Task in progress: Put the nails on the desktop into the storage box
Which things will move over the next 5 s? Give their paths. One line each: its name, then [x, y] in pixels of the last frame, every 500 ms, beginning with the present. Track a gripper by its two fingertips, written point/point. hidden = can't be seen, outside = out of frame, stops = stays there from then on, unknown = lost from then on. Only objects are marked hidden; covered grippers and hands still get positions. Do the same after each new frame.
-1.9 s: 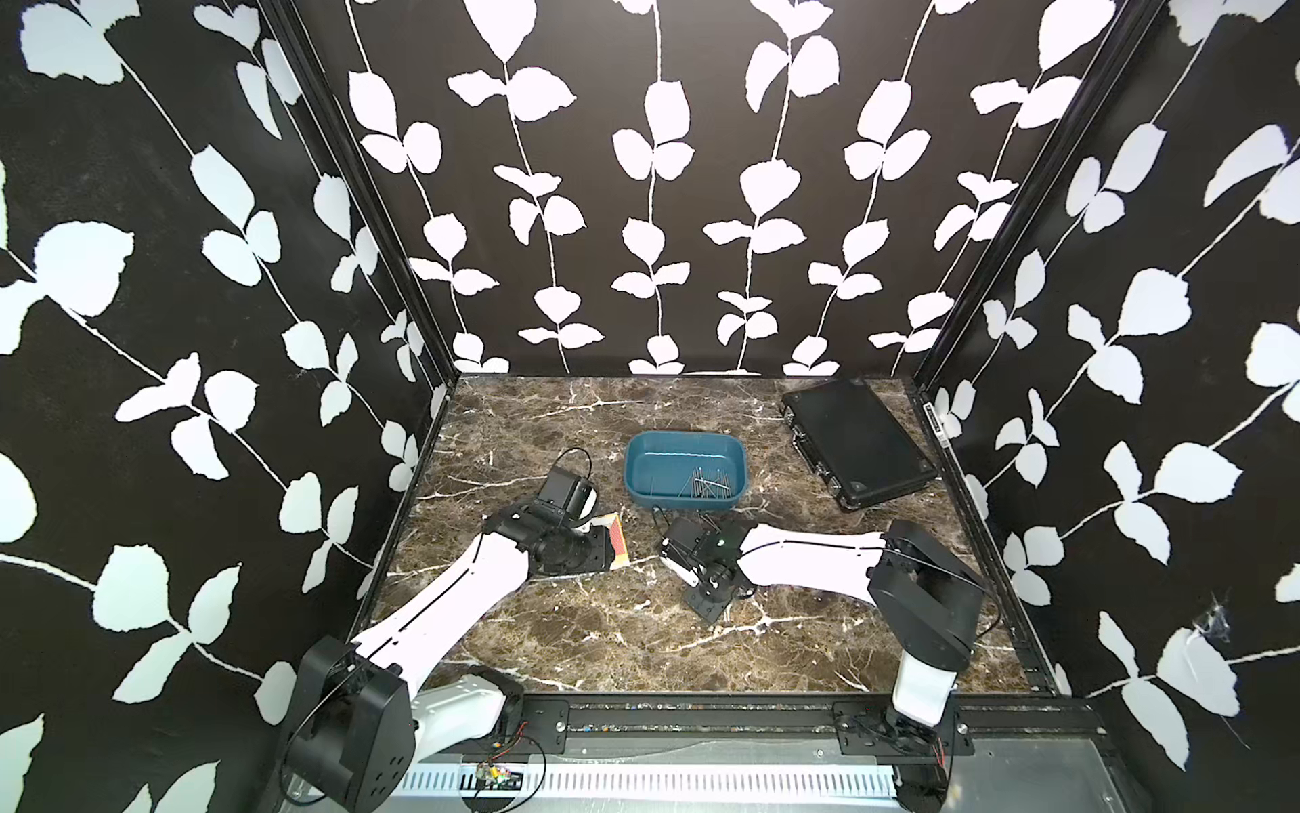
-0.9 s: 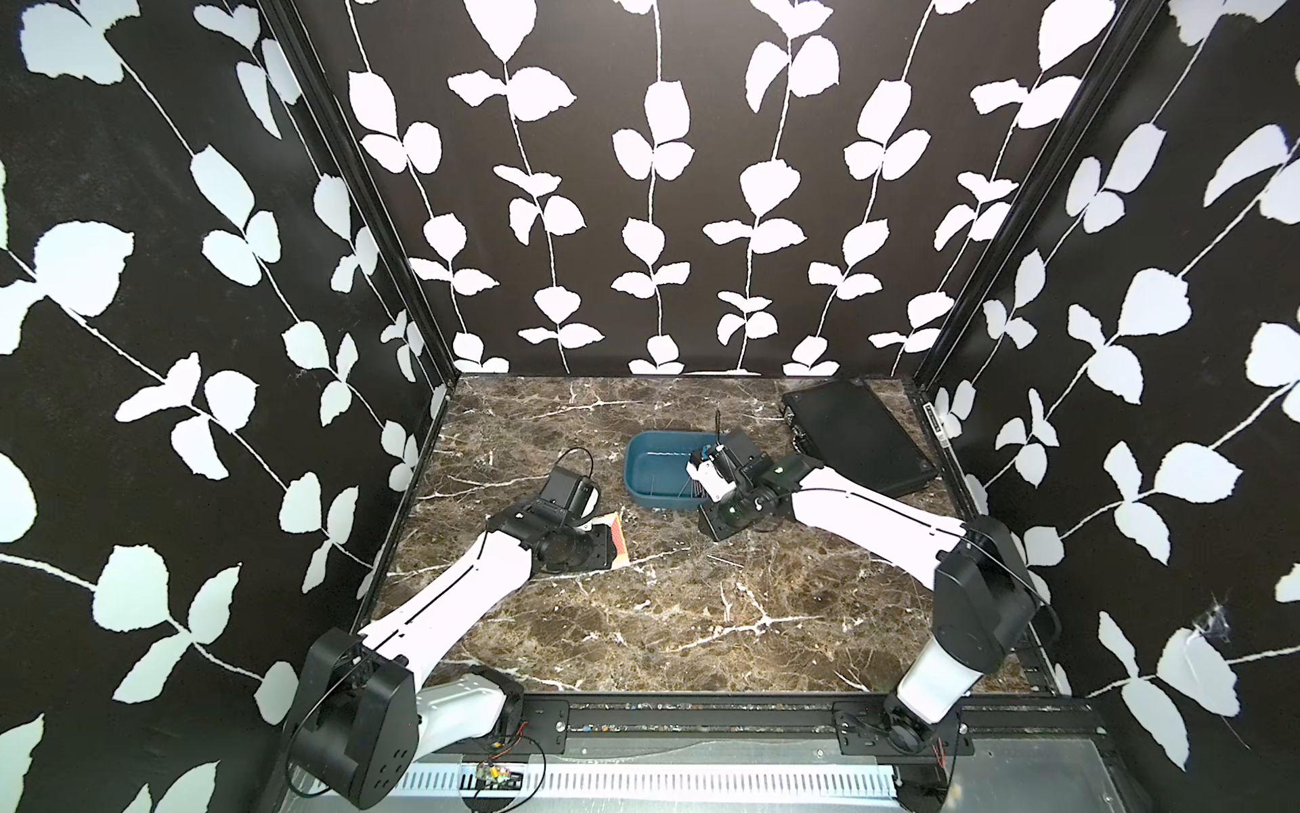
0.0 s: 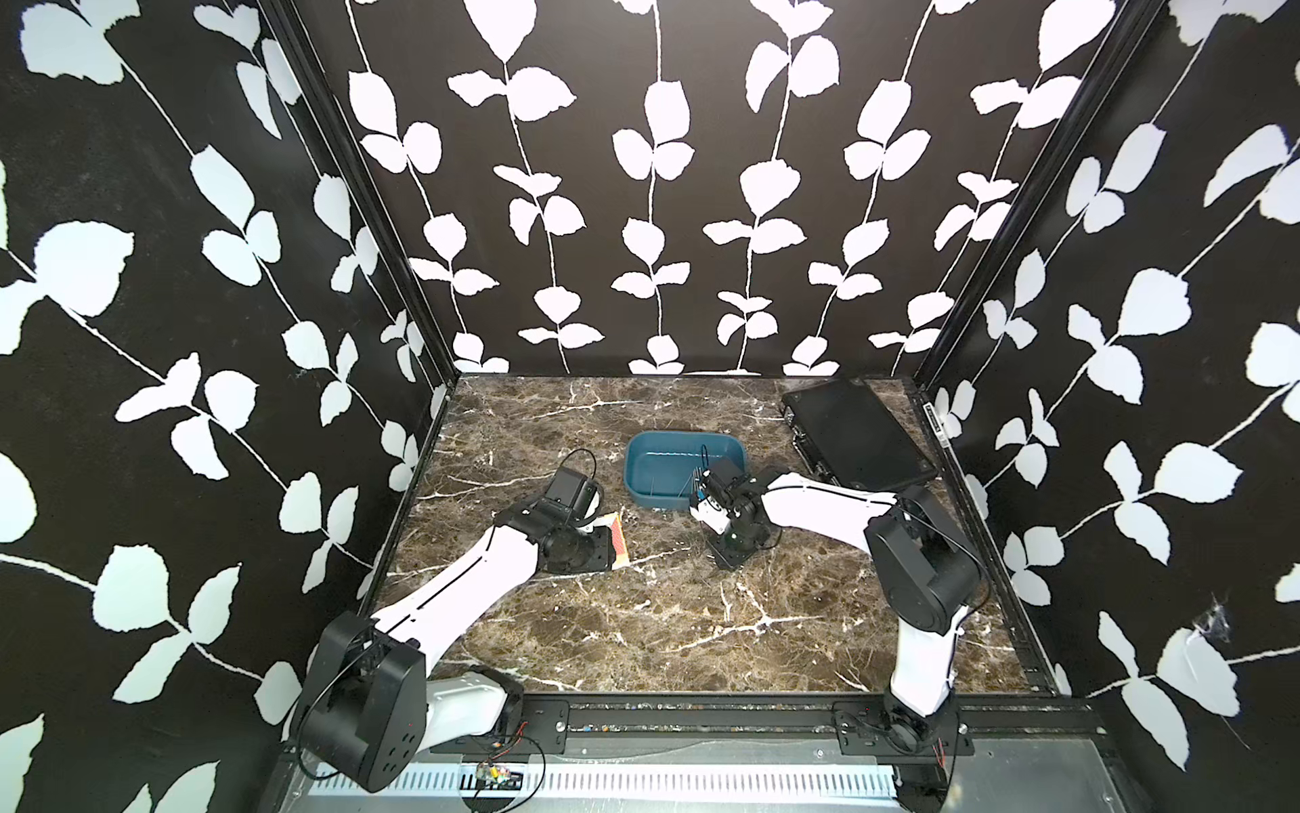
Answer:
robot's left gripper: [597, 560]/[618, 557] [597, 560]/[618, 558] [597, 556]/[618, 554] [600, 543]/[621, 540] [619, 536]/[642, 531] [624, 533]/[649, 528] [604, 542]/[633, 538] [593, 553]/[624, 549] [594, 554]/[624, 548] [596, 550]/[625, 544] [601, 544]/[630, 538]
robot's right gripper: [720, 567]/[732, 557] [726, 563]/[726, 563] [711, 545]/[711, 545] [698, 453]/[698, 453] [702, 471]/[709, 471] [714, 509]/[728, 506] [695, 569]/[710, 562] [693, 568]/[706, 561] [694, 567]/[694, 567] [684, 521]/[685, 521] [692, 441]/[692, 441]

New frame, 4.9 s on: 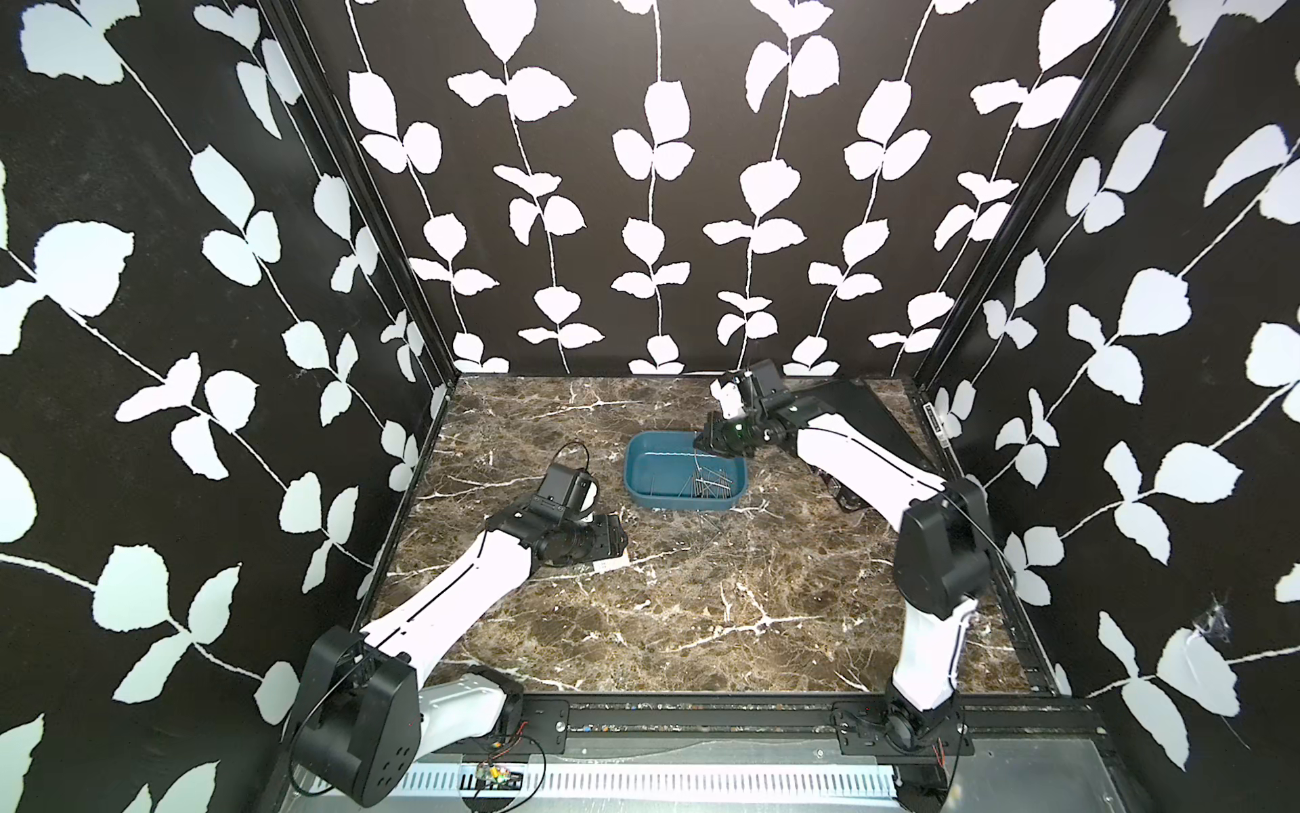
robot's right gripper: [694, 445]/[694, 445] [701, 467]/[701, 467] [708, 474]/[725, 477] [710, 522]/[729, 528] [714, 527]/[731, 533] [713, 529]/[727, 534] [717, 535]/[719, 535] [724, 543]/[724, 543] [733, 526]/[748, 529] stops

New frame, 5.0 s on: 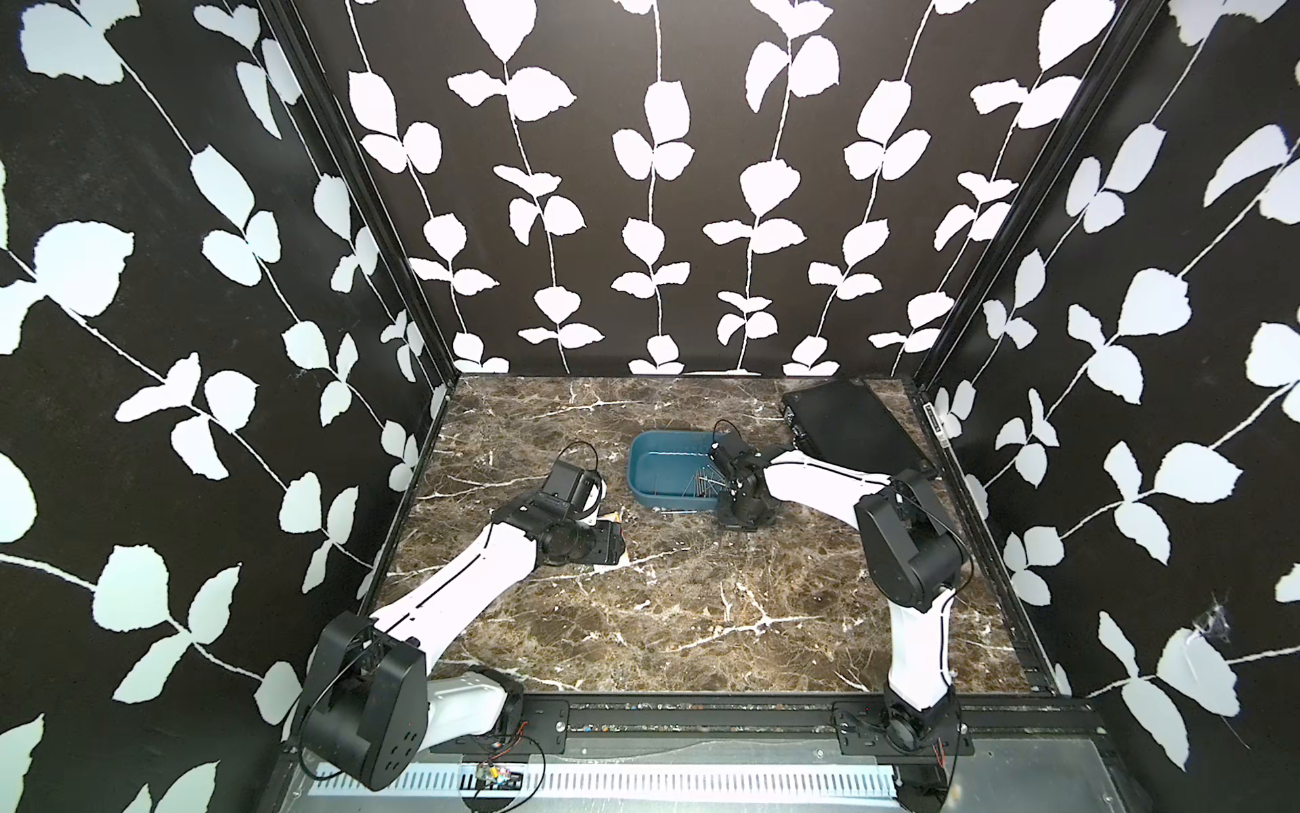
robot's right gripper: [738, 531]/[738, 531] [759, 518]/[759, 518] [712, 456]/[712, 456] [716, 471]/[726, 471] [719, 529]/[732, 528] [717, 535]/[730, 534] [720, 534]/[723, 534] [737, 549]/[737, 549] [715, 481]/[715, 481] [713, 471]/[713, 471] [719, 463]/[720, 463]

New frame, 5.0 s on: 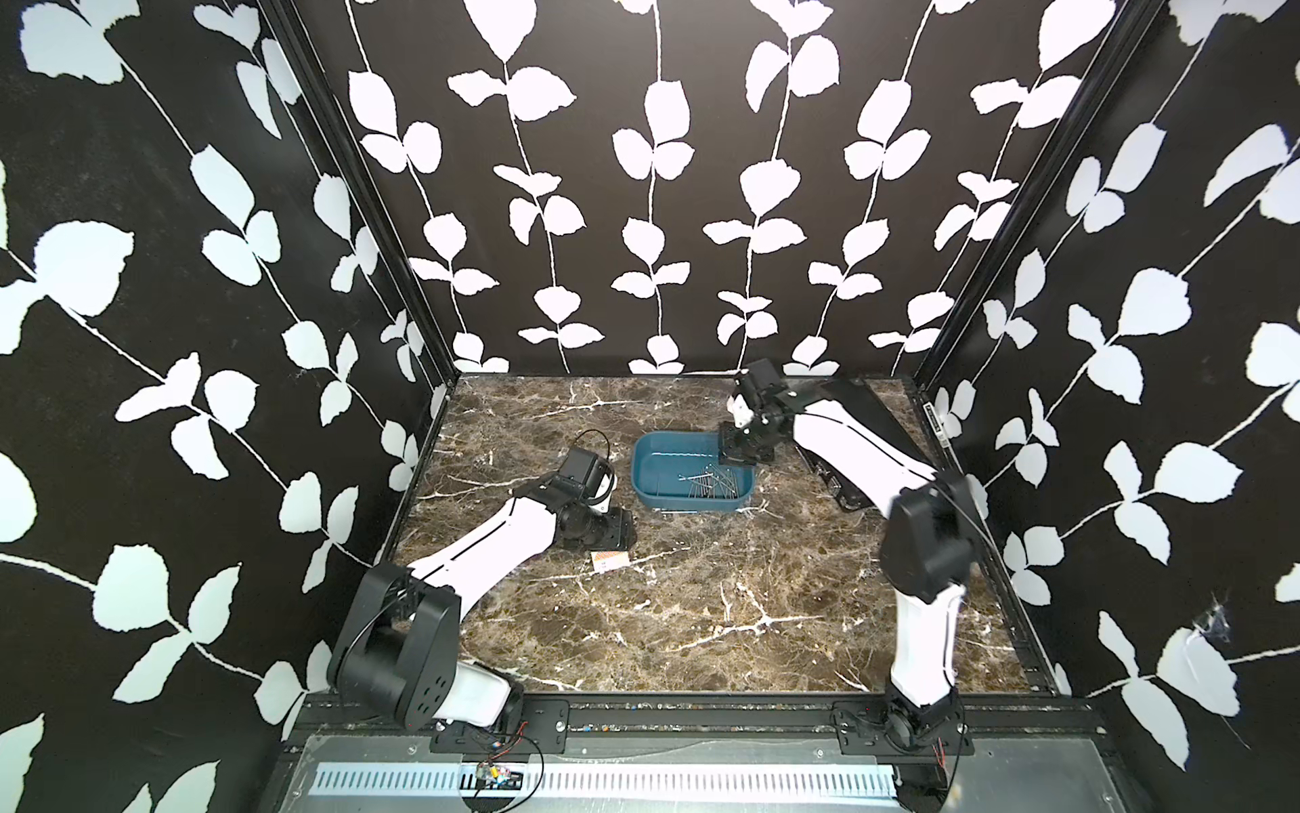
robot's right gripper: [719, 463]/[720, 463] [722, 529]/[726, 529] [707, 520]/[720, 521] [707, 537]/[719, 535] [723, 546]/[723, 546] [729, 514]/[729, 514] [708, 473]/[708, 473] [713, 486]/[720, 486] [711, 508]/[722, 507] [697, 532]/[712, 531] [688, 512]/[709, 510]

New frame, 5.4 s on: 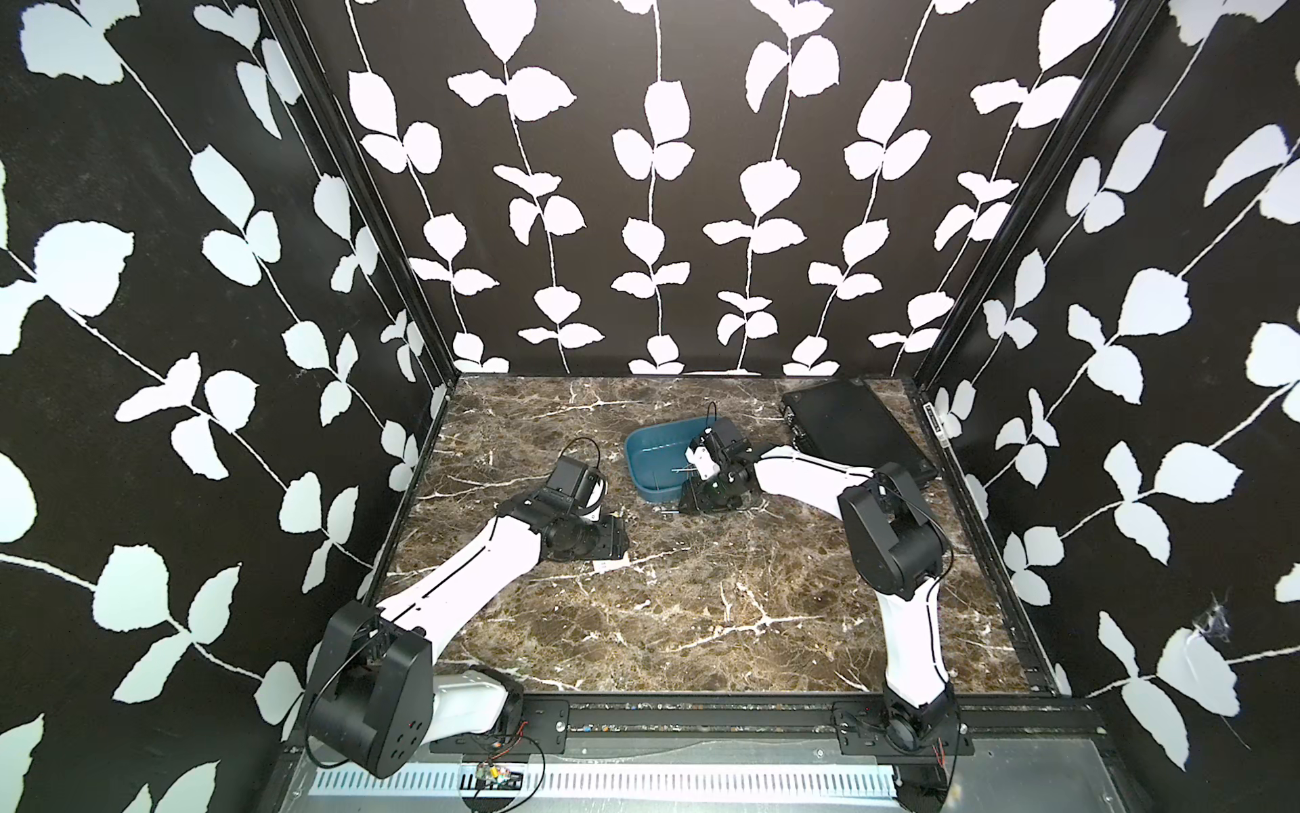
robot's left gripper: [601, 547]/[631, 545] [599, 553]/[630, 551] [597, 553]/[628, 552] [597, 552]/[628, 551] [615, 528]/[644, 532] [615, 529]/[643, 534] [604, 531]/[634, 536] [604, 530]/[634, 536] [618, 495]/[646, 501] [629, 486]/[657, 491] [628, 485]/[656, 490]
robot's right gripper: [679, 511]/[699, 509] [674, 529]/[691, 523] [681, 533]/[694, 524] [687, 537]/[705, 522] [681, 534]/[697, 519] [676, 531]/[687, 520] [672, 526]/[672, 526] [678, 541]/[678, 541] [696, 471]/[696, 471] [698, 468]/[698, 468] [705, 473]/[711, 473]

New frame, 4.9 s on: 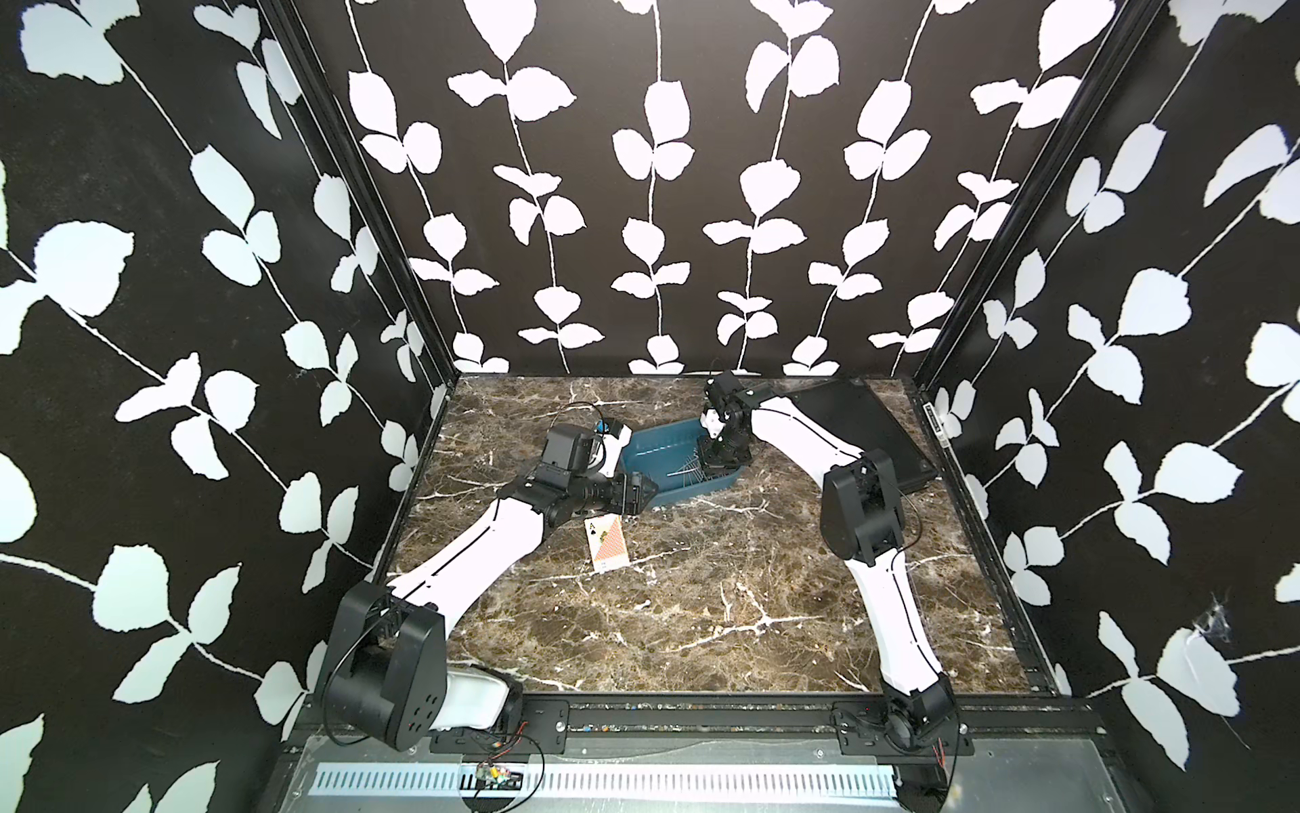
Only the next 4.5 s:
robot's left gripper: [629, 485]/[657, 490] [617, 482]/[648, 487] [557, 460]/[599, 460] [528, 476]/[573, 475] [508, 498]/[554, 498] [482, 507]/[528, 502] [491, 505]/[535, 501] [506, 488]/[548, 490] stops
robot's right gripper: [706, 473]/[707, 473] [707, 448]/[717, 447] [772, 406]/[787, 406] [861, 476]/[888, 477] [851, 492]/[877, 493] [840, 498]/[863, 498] [830, 502]/[853, 500] [827, 499]/[850, 497] [841, 486]/[865, 486] [856, 489]/[882, 490]

